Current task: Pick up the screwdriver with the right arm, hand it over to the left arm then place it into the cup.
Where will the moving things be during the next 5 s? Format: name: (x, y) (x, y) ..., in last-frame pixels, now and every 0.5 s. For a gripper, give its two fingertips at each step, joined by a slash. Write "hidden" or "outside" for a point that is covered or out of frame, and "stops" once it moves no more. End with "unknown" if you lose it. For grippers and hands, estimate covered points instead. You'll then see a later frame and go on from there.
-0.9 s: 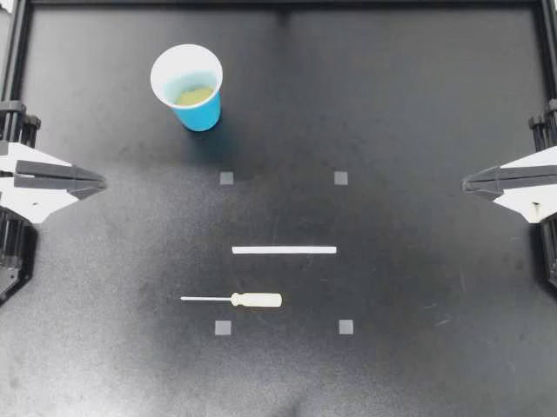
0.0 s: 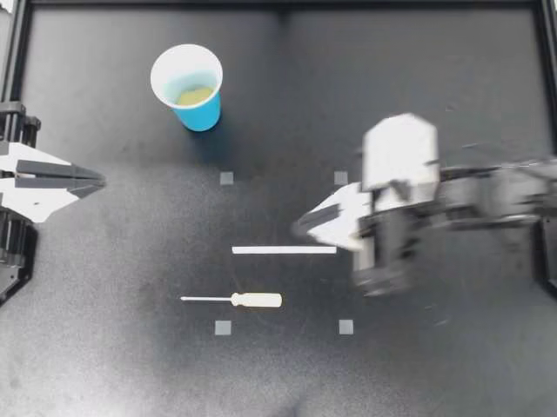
yellow-handled screwdriver: (242, 300) (242, 300) (242, 300) (242, 300) (242, 299) (243, 299) (242, 287) (239, 238) (225, 216) (215, 212) (216, 210)
left gripper: (105, 179)/(105, 184) (107, 181)/(107, 186) (108, 182)/(108, 188) (109, 182)/(109, 191) (110, 176)/(110, 198) (112, 170)/(112, 206) (127, 168)/(126, 214) (159, 173)/(155, 218) (192, 174)/(186, 218) (204, 185)/(201, 206) (204, 192)/(203, 199)
right gripper: (292, 226)/(294, 231) (274, 245)/(278, 260) (256, 264)/(261, 289) (243, 281)/(248, 312) (246, 285)/(250, 309) (249, 290)/(251, 307) (247, 282)/(249, 295) (242, 230)/(242, 248) (225, 207)/(224, 228) (214, 204)/(214, 225) (215, 196)/(215, 224)

